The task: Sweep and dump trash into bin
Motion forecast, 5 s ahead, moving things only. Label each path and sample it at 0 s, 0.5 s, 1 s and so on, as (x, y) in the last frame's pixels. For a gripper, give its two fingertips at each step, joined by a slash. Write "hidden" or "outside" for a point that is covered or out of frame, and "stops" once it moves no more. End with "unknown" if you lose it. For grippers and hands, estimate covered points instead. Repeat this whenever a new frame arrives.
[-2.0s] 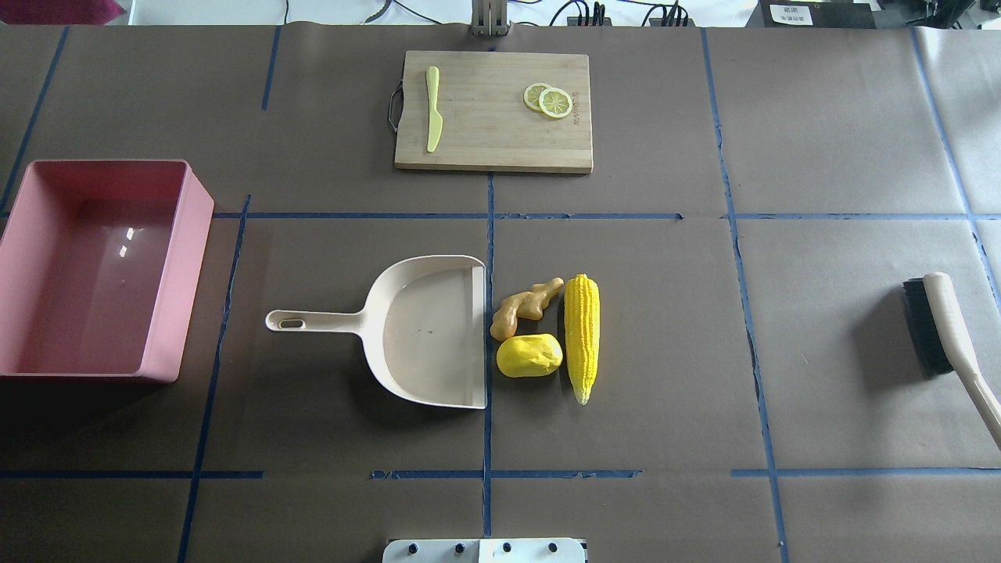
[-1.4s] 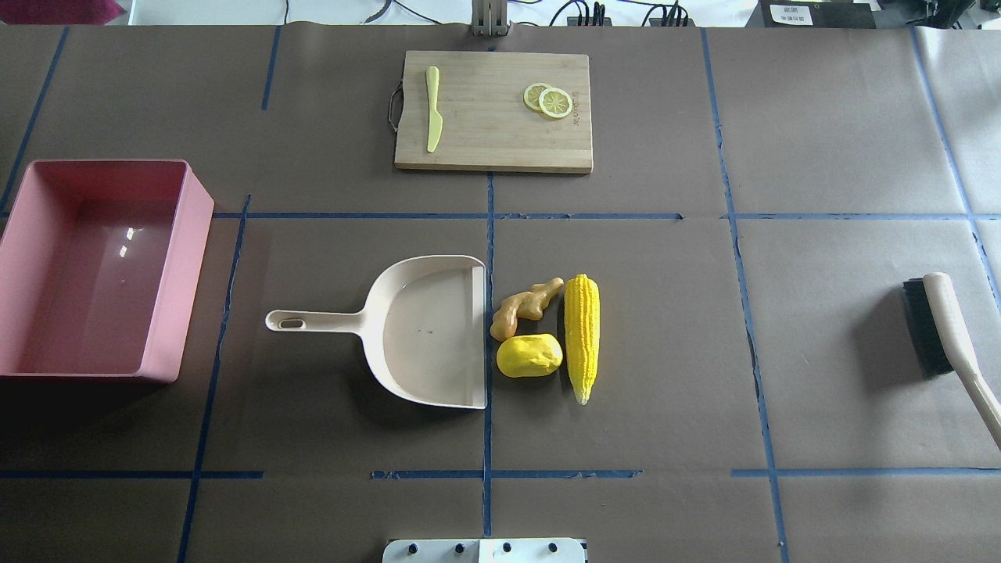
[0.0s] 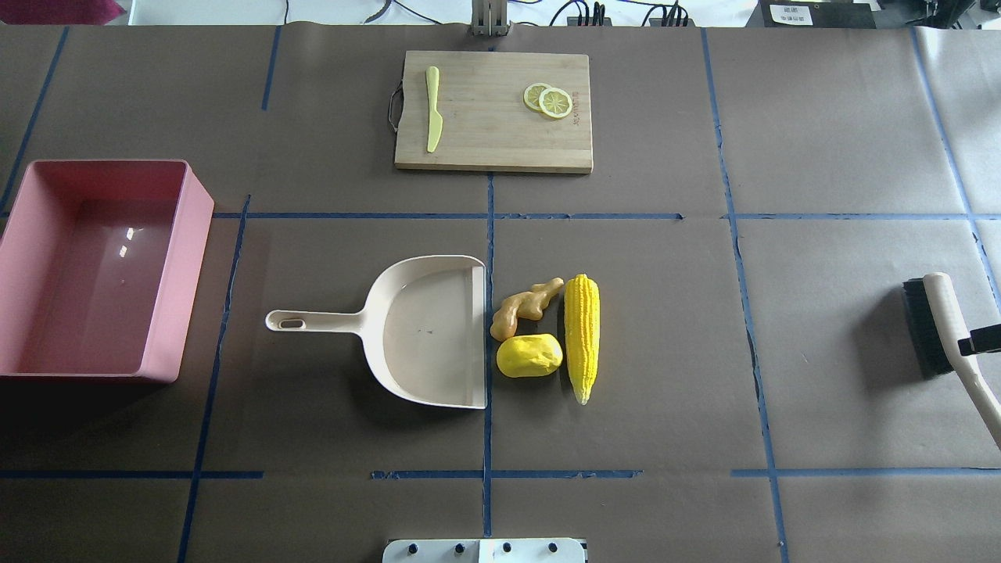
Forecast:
robot's left gripper: outside outside outside outside outside outside outside outside (136, 120)/(166, 165) (272, 180)/(290, 230) (317, 225)/(319, 283)
robot's right gripper: (954, 345)/outside (932, 371)/(986, 368) (926, 385)/(975, 381) (938, 387)/(953, 386) (937, 388)/(952, 386) stops

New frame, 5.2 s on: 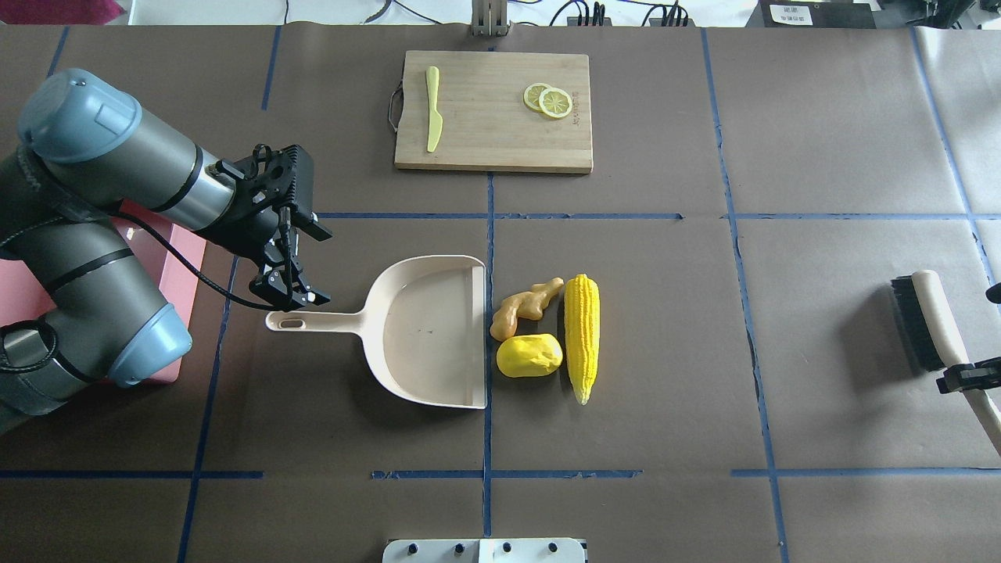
beige dustpan: (404, 330) (404, 330) (403, 330) (402, 329) (400, 329) (399, 329) (399, 330) (397, 332) (389, 325) (385, 319) (382, 318)
robot's left gripper: (325, 240)/(323, 299) (340, 279)/(338, 337) (343, 291)/(338, 349) (338, 307)/(332, 363) (337, 321)/(332, 372) (341, 328)/(336, 372) (345, 327)/(341, 371) (346, 332)/(343, 364) (339, 321)/(337, 341) (318, 296)/(318, 315) (327, 311)/(326, 331)

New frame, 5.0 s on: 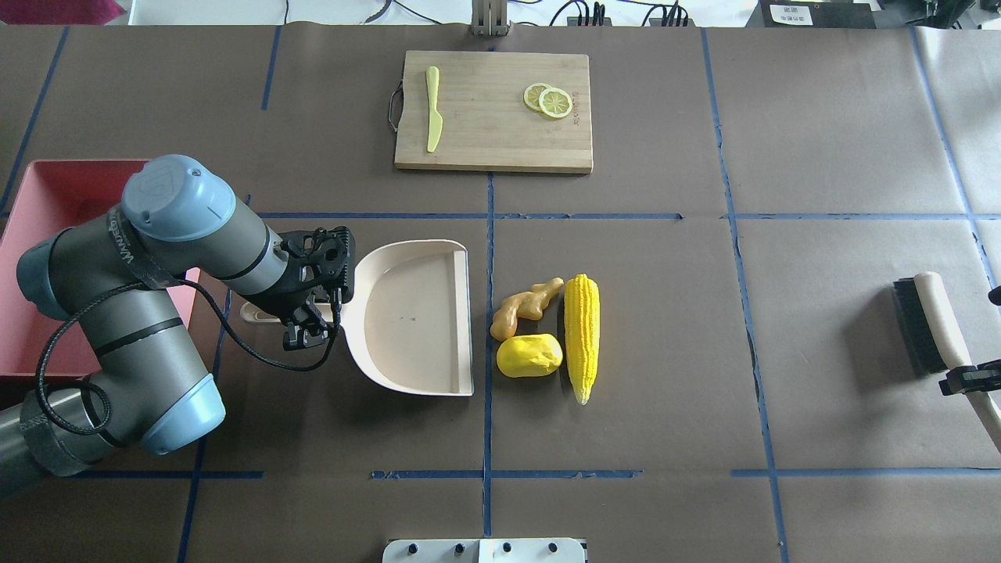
beige dustpan: (382, 317) (391, 317) (404, 318) stops
hand brush with black bristles: (946, 353) (946, 353) (945, 353) (906, 353) (861, 353) (743, 353) (694, 367) (648, 381) (623, 388) (608, 386) (593, 382)
robot's left gripper: (328, 312)/(328, 332) (341, 311)/(340, 331) stops
robot's right gripper: (934, 386)/(949, 384) (934, 386)/(949, 384) (933, 385)/(948, 384) (912, 379)/(927, 379) (841, 384)/(858, 385) (723, 386)/(740, 388) (655, 396)/(672, 399) (628, 411)/(645, 413) (604, 419)/(621, 421) (600, 420)/(617, 422) (576, 411)/(593, 413)

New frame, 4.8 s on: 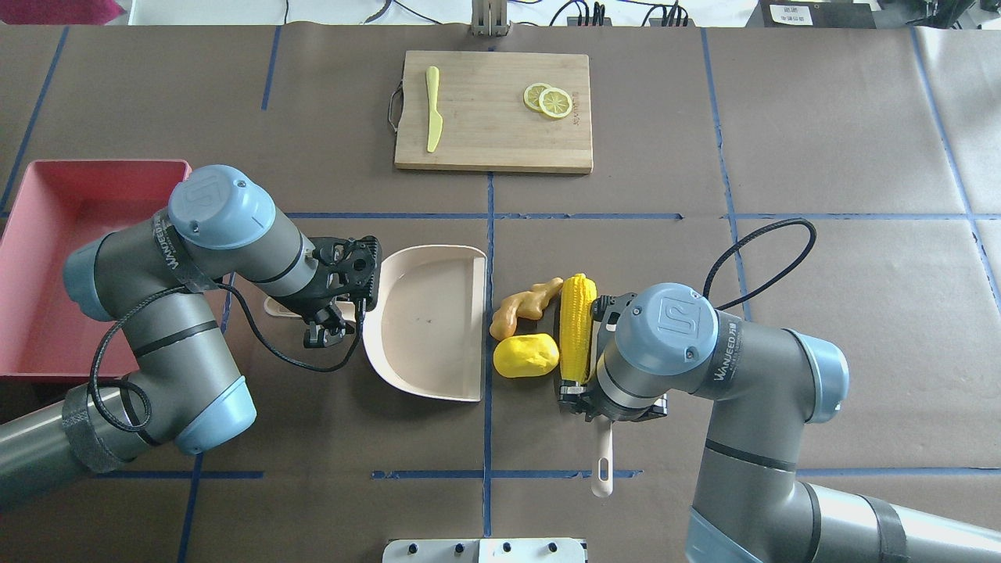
hand brush with black bristles: (601, 383) (585, 380) (572, 378) (570, 380) (566, 380) (560, 377) (543, 372) (525, 367) (507, 363) (488, 359) (469, 355)
yellow corn cob: (576, 336) (560, 334) (547, 333) (546, 333) (542, 333) (535, 332) (522, 327) (508, 323) (492, 319) (472, 314) (452, 310)
ginger root: (524, 306) (518, 302) (515, 299) (513, 297) (509, 297) (502, 296) (494, 293) (485, 291) (469, 290) (442, 290) (415, 291)
yellow lemon-like produce: (526, 357) (511, 358) (499, 360) (496, 360) (494, 360) (488, 361) (477, 360) (465, 359) (450, 358) (431, 357) (412, 357)
robot's right gripper: (587, 415)/(604, 417) (568, 409)/(585, 411) (557, 410)/(574, 412) (555, 411)/(572, 414) (551, 411)/(568, 413) (545, 408)/(562, 410) (537, 404)/(554, 407) (511, 397)/(528, 400) (496, 394)/(513, 397) (476, 390)/(493, 392) (457, 386)/(474, 389)

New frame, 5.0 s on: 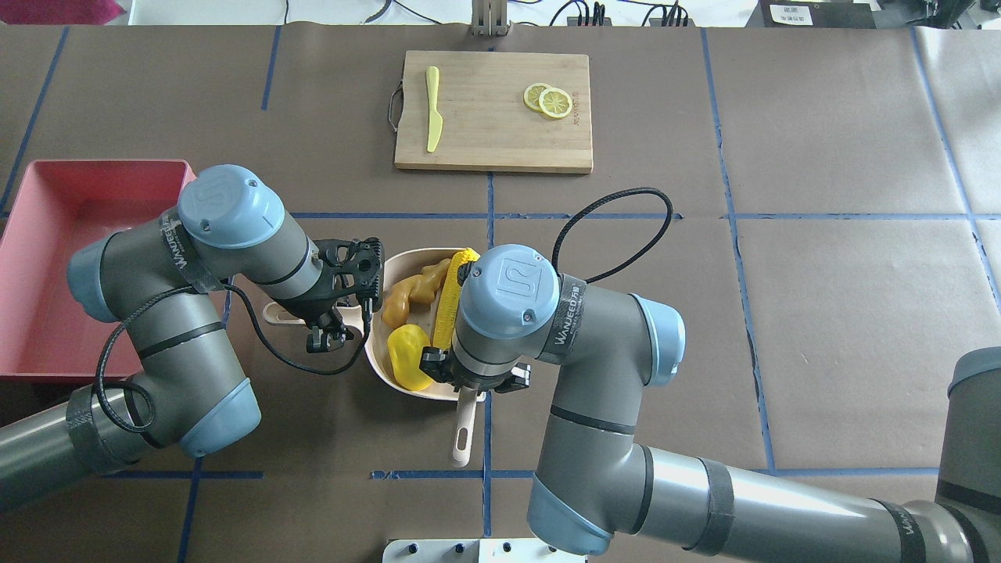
hand brush with black bristles: (468, 355) (454, 351) (443, 352) (448, 355) (465, 359) (476, 362) (490, 364) (508, 366) (536, 366) (577, 362) (606, 350)
yellow corn cob: (450, 310) (439, 308) (429, 306) (430, 306) (444, 312) (452, 314) (456, 313) (461, 312) (464, 309) (466, 305) (456, 292)
robot's right gripper: (455, 385)/(472, 388) (443, 383)/(460, 386) (432, 385)/(449, 387) (436, 387)/(453, 388) (454, 392)/(472, 393) (466, 394)/(483, 396) (470, 394)/(487, 396) (486, 398)/(504, 399) (533, 400)/(551, 400) (573, 396)/(590, 394) (598, 381)/(615, 379)

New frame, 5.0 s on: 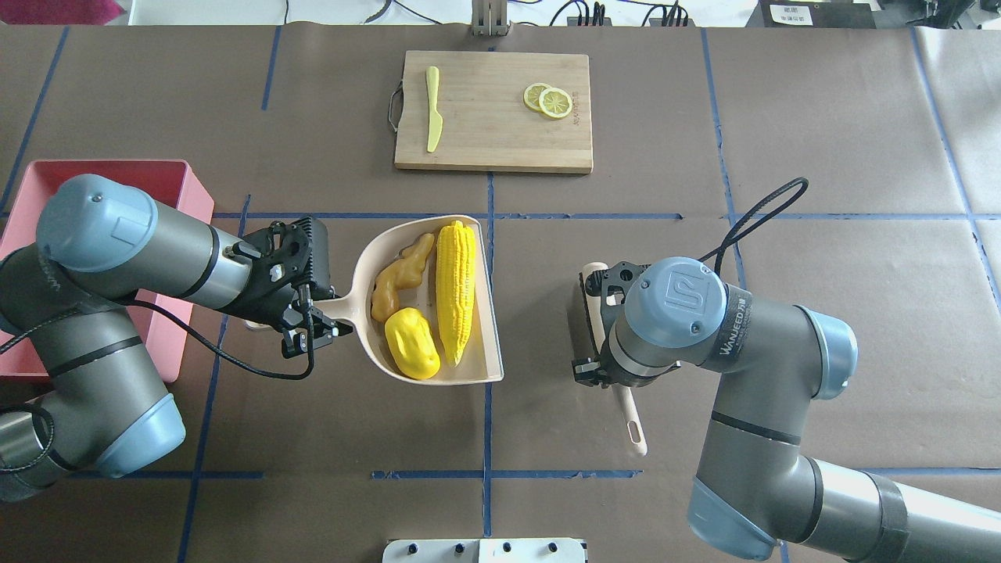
beige dustpan: (400, 303) (320, 262) (215, 224) (107, 187) (34, 164) (24, 169) (14, 173) (7, 176) (12, 172) (5, 177) (3, 183)
yellow corn cob: (455, 291) (377, 249) (272, 213) (164, 179) (100, 168) (117, 202) (133, 236) (149, 261) (162, 263) stops
ginger root: (402, 275) (324, 238) (218, 202) (108, 167) (38, 148) (38, 161) (38, 174) (54, 204) (117, 282) (131, 295) (132, 295)
yellow lemon-like produce: (411, 344) (336, 304) (233, 268) (127, 232) (53, 211) (39, 216) (24, 220) (17, 224) (25, 224) (19, 230) (7, 241)
robot's left gripper: (343, 307)/(344, 328) (266, 274)/(268, 295) (158, 237)/(161, 259) (40, 199)/(43, 220) outside outside outside outside outside outside outside

